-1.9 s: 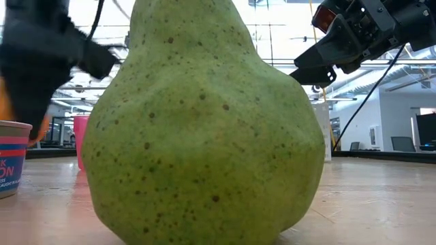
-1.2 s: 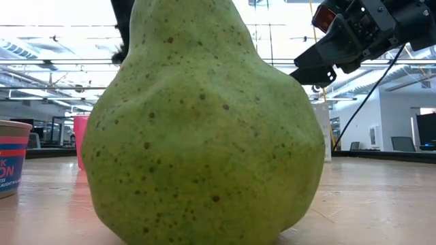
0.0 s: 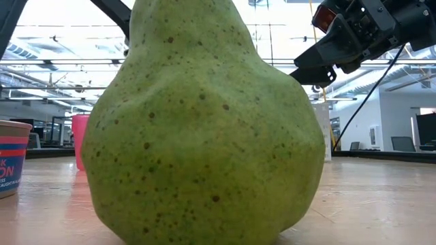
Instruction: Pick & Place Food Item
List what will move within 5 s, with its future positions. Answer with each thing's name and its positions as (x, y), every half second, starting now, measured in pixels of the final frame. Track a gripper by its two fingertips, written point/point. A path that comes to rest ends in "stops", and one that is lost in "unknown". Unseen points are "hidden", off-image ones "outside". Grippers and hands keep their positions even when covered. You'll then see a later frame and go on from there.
green pear: (201, 127) (201, 127) (179, 127) (156, 128) (94, 123) (62, 121) (68, 121) stops
left gripper: (178, 117)/(167, 118) (170, 85)/(158, 92) outside outside outside (177, 24)/(167, 0) outside (172, 7)/(160, 0) outside (180, 4)/(116, 0) (154, 8)/(93, 0)
right gripper: (294, 62)/(289, 76) (299, 44)/(283, 65) (299, 72)/(267, 73) (300, 99)/(251, 81) (223, 133)/(196, 95) (156, 76)/(156, 100) (155, 40)/(154, 97) (188, 85)/(163, 109) (199, 106)/(167, 116) (192, 103)/(166, 115) (187, 101)/(165, 114)

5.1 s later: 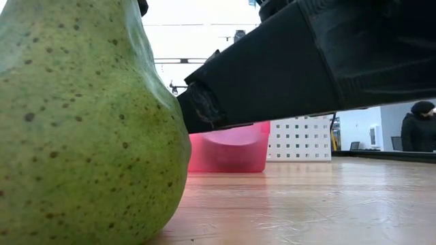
green pear: (68, 121) (68, 121) (74, 120) (114, 85) (174, 16) (173, 79) (174, 111) (166, 116) (164, 116) (156, 121) (155, 124)
left gripper: (146, 10)/(85, 0) (140, 18)/(82, 0) (151, 31)/(99, 0) outside outside (182, 53)/(178, 54) (177, 87)/(172, 89) (169, 95)/(165, 97) (163, 94)/(159, 96) (149, 102)/(145, 104) (148, 105)/(144, 107)
right gripper: (186, 101)/(165, 114) (182, 101)/(165, 114) (182, 101)/(165, 114) (221, 99)/(206, 102) (256, 52)/(253, 50) (295, 54)/(291, 56) (293, 56)/(290, 57) (288, 63)/(286, 63) stops

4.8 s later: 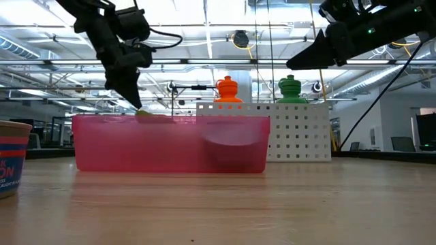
green pear: (153, 125) (158, 122) (161, 120) hidden hidden hidden hidden hidden hidden hidden hidden
blue salmon can: (5, 159) (5, 159) (5, 159) (5, 159) (5, 159) (5, 159) (5, 159) (5, 159) (19, 166) stops
blue salmon can: hidden hidden hidden hidden hidden hidden hidden hidden (99, 157) (134, 157) (134, 157)
left gripper: (142, 107)/(138, 109) (158, 102)/(153, 104) (168, 108)/(163, 109) (170, 109)/(166, 112) (168, 107)/(163, 109) (133, 83)/(128, 84) (33, 33)/(27, 31) outside (136, 142)/(126, 142) (167, 83)/(104, 95) (73, 40)/(30, 55)
right gripper: (289, 65)/(286, 65) (289, 65)/(286, 65) (289, 65)/(286, 65) (288, 65)/(285, 65) (287, 65)/(285, 65) (287, 65)/(285, 65) (287, 64)/(285, 64) (301, 37)/(285, 58) (293, 28)/(287, 31) (290, 28)/(285, 28) (217, 8)/(211, 9)

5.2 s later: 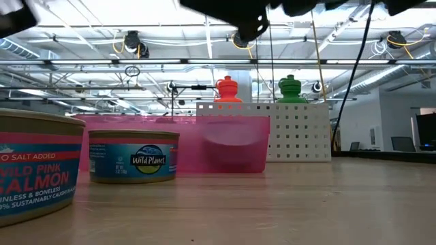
blue salmon can: (22, 167) (22, 167) hidden hidden hidden hidden hidden (345, 161) (345, 161) (341, 161) (338, 161)
left gripper: (35, 23)/(0, 39) outside outside (199, 11)/(128, 82) (203, 18)/(134, 78) (209, 28)/(142, 74) (207, 34)/(139, 77) (205, 39)/(137, 80) (206, 42)/(137, 80) (209, 45)/(138, 82) (208, 46)/(137, 83)
right gripper: (187, 0)/(181, 2) (215, 7)/(249, 30) (295, 39)/(308, 54) (389, 77)/(363, 78) (430, 83)/(393, 80) (429, 70)/(397, 71) (392, 62)/(366, 68) (356, 54)/(335, 65) (362, 101)/(349, 110) (358, 122)/(348, 127) (355, 125)/(351, 123)

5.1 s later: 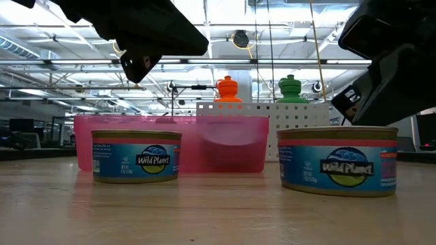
blue salmon can: (337, 161) (339, 153) (341, 145) (343, 137) (326, 139) (309, 140) (302, 140) (302, 134) (294, 69) (273, 35) (249, 36)
left gripper: (208, 46)/(136, 83) (207, 47)/(136, 84) (207, 49)/(135, 84) (206, 50)/(134, 85) (206, 50)/(134, 85) (206, 50)/(134, 85) (208, 51)/(136, 86) (212, 49)/(139, 80) (241, 21)/(207, 50) (256, 4)/(242, 34) (244, 14)/(232, 40)
right gripper: (354, 125)/(352, 122) (364, 102)/(354, 105) (375, 78)/(357, 88) (385, 54)/(360, 71) (367, 82)/(346, 90) (349, 109)/(331, 108) (324, 123)/(318, 115) (317, 129)/(319, 119) (311, 72)/(311, 76) (288, 38)/(287, 52) (272, 32)/(267, 53)

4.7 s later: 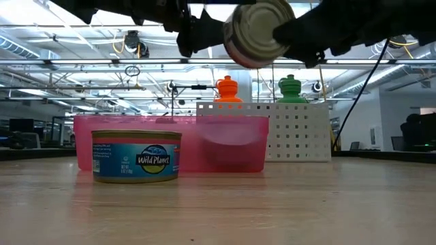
pink plastic bin: (171, 144) (171, 144) (171, 144) (176, 144) (185, 144) (189, 144) (195, 144) (199, 144) (199, 144) (199, 144) (195, 144)
blue salmon can: (260, 32) (237, 43) (171, 99) (138, 132) (144, 135) (152, 134) (163, 124) hidden hidden hidden hidden
blue salmon can: (136, 157) (136, 157) (136, 157) (133, 157) (127, 157) stops
left gripper: (256, 1)/(243, 33) (231, 29)/(221, 48) (161, 98)/(168, 101) (127, 136)/(142, 131) (135, 137)/(148, 134) (143, 137)/(156, 133) (146, 131)/(163, 117) (142, 130)/(168, 114) (153, 95)/(168, 90) (174, 45)/(167, 56) (178, 33)/(176, 53)
right gripper: (274, 34)/(272, 52) (272, 30)/(263, 55) (281, 27)/(266, 56) (286, 27)/(269, 58) (287, 29)/(269, 60) (288, 33)/(270, 62) (288, 34)/(270, 62) (289, 34)/(270, 63) (295, 34)/(271, 67) (300, 39)/(271, 77) (269, 111)/(265, 119)

